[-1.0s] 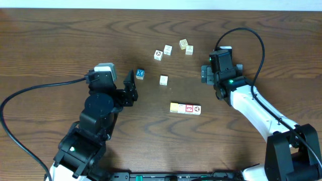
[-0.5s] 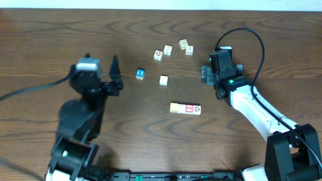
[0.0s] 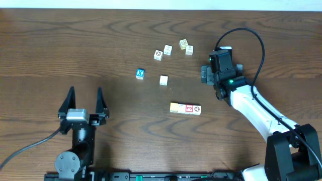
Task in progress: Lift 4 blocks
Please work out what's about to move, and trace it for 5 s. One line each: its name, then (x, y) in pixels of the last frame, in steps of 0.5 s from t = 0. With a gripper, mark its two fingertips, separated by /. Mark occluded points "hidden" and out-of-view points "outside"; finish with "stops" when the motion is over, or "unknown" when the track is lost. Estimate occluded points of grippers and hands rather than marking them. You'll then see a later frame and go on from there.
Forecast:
robot's left gripper: (76, 86)/(102, 88) (80, 96)/(103, 96) (85, 102)/(105, 101) stops
robot's right gripper: (208, 69)/(233, 70) (208, 69)/(233, 70) (209, 69)/(233, 70) (209, 69)/(233, 70) (212, 63)/(238, 63) (224, 76)/(253, 78) (238, 91)/(266, 95) (244, 97)/(270, 102) (243, 99)/(268, 106) (242, 101)/(269, 105) (241, 101)/(269, 104)

